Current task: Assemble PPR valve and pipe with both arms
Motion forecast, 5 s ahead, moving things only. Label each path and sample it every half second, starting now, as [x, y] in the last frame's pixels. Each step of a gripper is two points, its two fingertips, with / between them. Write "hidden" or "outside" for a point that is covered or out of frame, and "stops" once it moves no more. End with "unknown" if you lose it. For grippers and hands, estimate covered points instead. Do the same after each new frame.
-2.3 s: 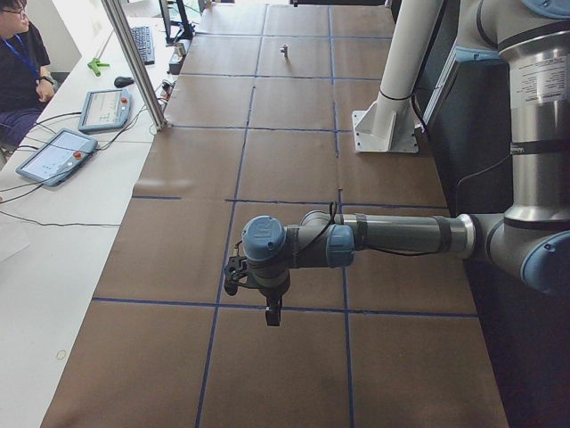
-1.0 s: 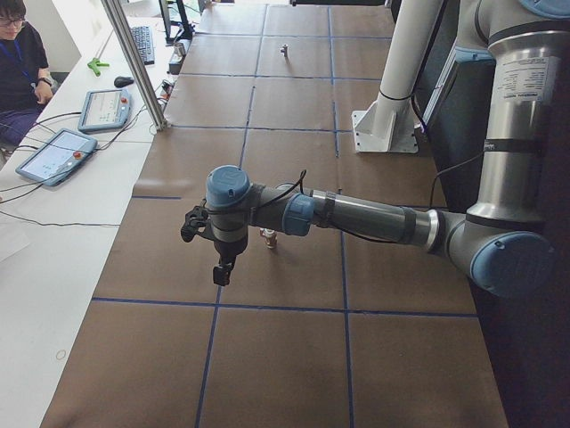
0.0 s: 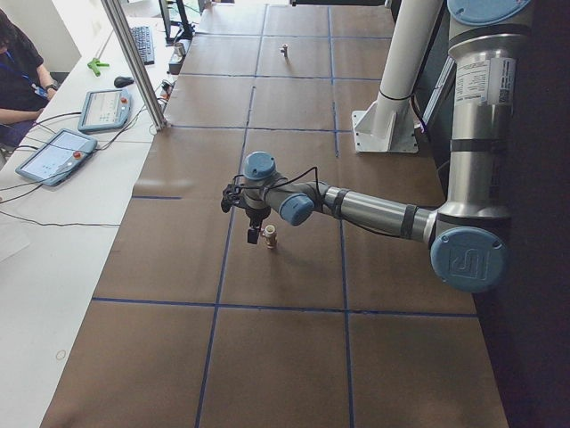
white and brass PPR valve: [269, 236] [269, 236] [270, 236] [270, 236] [268, 226] [269, 206] [275, 165] [281, 124] stops
robot's left gripper: [254, 243]/[260, 221] [262, 240]/[267, 218] [266, 243]/[271, 221] [267, 242]/[271, 228] [267, 238]/[269, 228] [262, 210]/[264, 199] [274, 162]/[274, 154] [281, 127]/[280, 120] [283, 117]/[282, 110] [283, 121]/[282, 114] [283, 123]/[281, 116]

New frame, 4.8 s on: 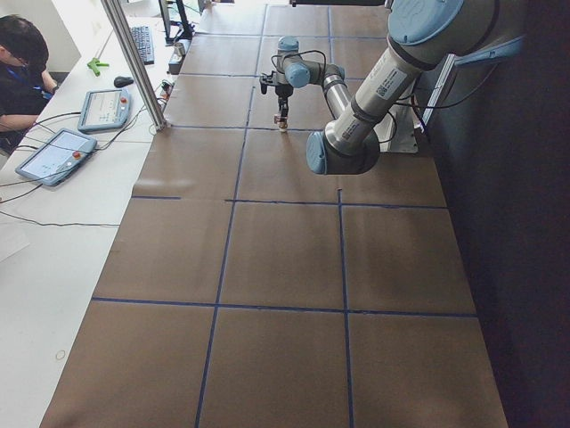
robot's left gripper: [283, 122]/[282, 116] [282, 124]/[280, 112] [283, 118]/[282, 104] [273, 141]/[277, 126] [246, 200]/[258, 183] [249, 276]/[261, 250] [274, 314]/[281, 283] stops
robot's right gripper: [294, 9]/[293, 3] [294, 9]/[293, 2] [294, 9]/[293, 2] [294, 9]/[293, 3] [292, 9]/[290, 2] [289, 8]/[287, 2] [288, 12]/[285, 6] [286, 28]/[283, 22] [288, 41]/[285, 33] [286, 49]/[282, 41] [288, 52]/[284, 44]

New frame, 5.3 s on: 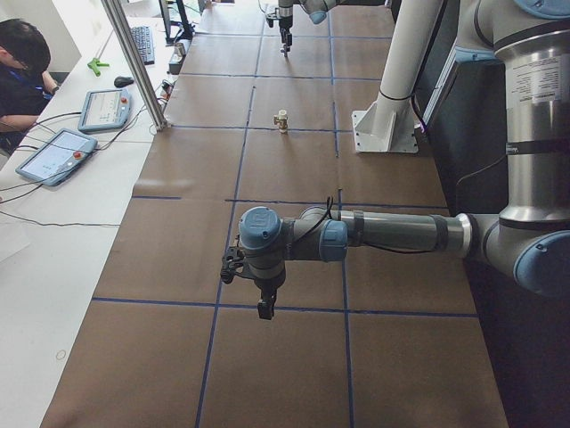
small metal pipe fitting: [284, 51] [284, 51] [278, 53] [272, 56] [271, 64] [278, 81] [283, 92] [285, 99] [281, 104] [282, 107] [282, 109]
robot's right gripper: [288, 53]/[284, 46] [286, 53]/[284, 50] [282, 47]/[282, 45] [272, 49]/[272, 47] [270, 69]/[271, 66] [277, 85]/[279, 83] [285, 93]/[288, 91] [281, 100]/[285, 97] [279, 105]/[283, 102] stops

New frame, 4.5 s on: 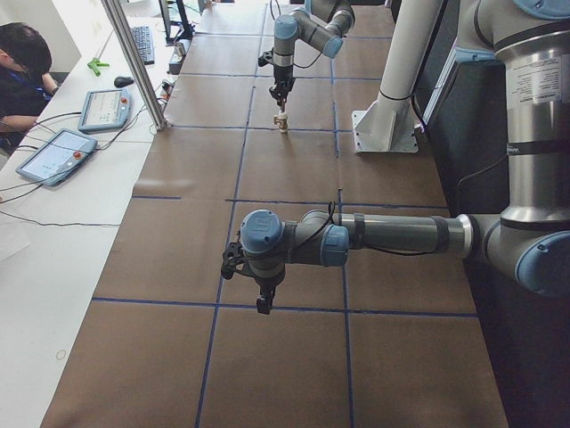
robot's left gripper: [269, 307]/[277, 276] [269, 308]/[277, 277] [270, 309]/[277, 278] [270, 309]/[277, 278] [270, 309]/[277, 278] [270, 311]/[277, 280] [272, 318]/[278, 286] [270, 319]/[277, 287] [268, 315]/[275, 283] [270, 317]/[276, 285] [273, 319]/[279, 287]
robot's right gripper: [280, 106]/[284, 104] [281, 107]/[285, 104] [282, 109]/[285, 106] [282, 111]/[286, 108] [280, 112]/[287, 106] [276, 109]/[287, 99] [261, 88]/[271, 77] [245, 48]/[252, 38] [257, 17]/[257, 8] [277, 4]/outside [291, 6]/outside

